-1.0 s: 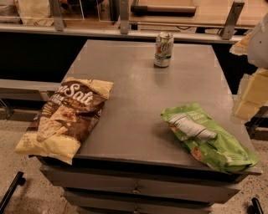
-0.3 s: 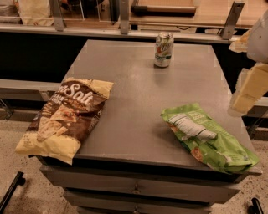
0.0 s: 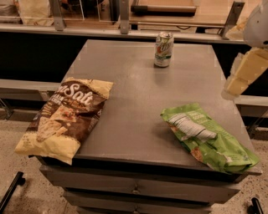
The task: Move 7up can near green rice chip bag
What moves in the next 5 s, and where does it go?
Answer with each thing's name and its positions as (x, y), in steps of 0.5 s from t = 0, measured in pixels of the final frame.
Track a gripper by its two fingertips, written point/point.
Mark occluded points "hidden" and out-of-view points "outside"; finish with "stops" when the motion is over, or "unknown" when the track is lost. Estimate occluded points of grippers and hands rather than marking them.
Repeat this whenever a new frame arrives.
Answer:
7up can: (164, 50) (164, 50) (164, 50) (164, 50) (164, 50) (164, 50) (164, 49) (166, 47) (170, 43) (175, 55) (176, 74)
robot gripper with yellow fingers: (227, 96)/(227, 36) (212, 71)/(218, 15) (192, 56)/(205, 7) (174, 52)/(183, 21) (162, 49)/(170, 29) (155, 46)/(162, 34) (154, 45)/(159, 35) (158, 43)/(161, 34) (161, 40)/(164, 28) (168, 52)/(169, 36) (172, 73)/(170, 55)

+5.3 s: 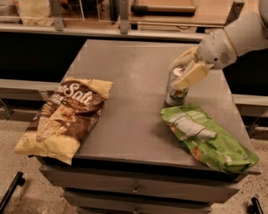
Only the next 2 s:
robot gripper with yellow fingers: (174, 87)/(170, 68) (172, 85)/(170, 66) (175, 89)/(171, 61) (180, 91)/(174, 51) (184, 82)/(175, 35)

